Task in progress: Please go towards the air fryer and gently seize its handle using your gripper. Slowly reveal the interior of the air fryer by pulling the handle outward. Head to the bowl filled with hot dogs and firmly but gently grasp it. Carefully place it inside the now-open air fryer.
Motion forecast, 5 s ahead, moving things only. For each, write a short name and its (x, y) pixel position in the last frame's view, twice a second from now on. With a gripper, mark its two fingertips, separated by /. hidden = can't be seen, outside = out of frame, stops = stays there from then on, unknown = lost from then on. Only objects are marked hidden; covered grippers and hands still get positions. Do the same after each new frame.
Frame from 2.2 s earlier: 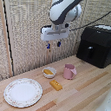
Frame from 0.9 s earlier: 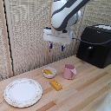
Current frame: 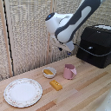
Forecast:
black air fryer drawer: (94, 52) (94, 52) (94, 52) (94, 52) (94, 52) (94, 52) (94, 52) (94, 52) (93, 53) (92, 54) (91, 54)
gripper: (69, 53)/(62, 50) (76, 50)/(69, 48) (82, 49)/(75, 46) (88, 50)/(81, 47) (91, 52)/(84, 49) (92, 52)/(85, 49) (92, 54)/(88, 52) (91, 54)/(88, 53) (89, 55)/(86, 54) (87, 56)/(84, 55) (87, 57)/(83, 56)

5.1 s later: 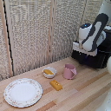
black air fryer drawer: (90, 54) (89, 55) (89, 56) (88, 56) (88, 57) (88, 57) (88, 58) (88, 58) stops
gripper: (87, 57)/(83, 56) (85, 58)/(81, 56) (85, 58)/(81, 57) (83, 59)/(79, 58) (82, 59)/(79, 58) (83, 59)/(78, 57) (83, 59)/(74, 56) (83, 50)/(74, 47) (79, 47)/(69, 47) (74, 51)/(64, 52) (68, 55)/(59, 57)

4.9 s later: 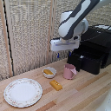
small white bowl: (49, 72) (49, 72) (49, 72) (49, 72) (49, 71) (49, 71) (49, 68) (52, 59) (56, 50) (60, 42) (65, 38)
yellow toy hot dog: (48, 72) (48, 72) (48, 72) (48, 72) (48, 71) (48, 70) (47, 67) (50, 58) (54, 48) (58, 40) (63, 36)
gripper: (69, 55)/(60, 56) (64, 57)/(55, 59) (60, 62)/(52, 65) (60, 68)/(53, 70) (60, 69)/(52, 72) (57, 69)/(53, 70) (54, 65)/(54, 65) (56, 57)/(55, 57) (62, 46)/(62, 46) (67, 39)/(66, 39) (70, 35)/(70, 35)

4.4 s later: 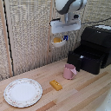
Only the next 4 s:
small white bowl: (59, 42) (64, 39) (68, 35) (75, 34) (82, 39) (84, 47) (84, 55) (83, 56) (83, 57)
yellow toy hot dog: (57, 41) (62, 37) (67, 33) (74, 32) (81, 37) (83, 45) (83, 53) (83, 55) (82, 56)
gripper: (66, 40)/(66, 40) (69, 36)/(69, 36) (74, 33)/(73, 33) (82, 33)/(82, 33) (91, 39)/(90, 38) (92, 47)/(92, 47) (92, 55)/(91, 55) (90, 57)/(89, 57) (93, 54)/(88, 53)

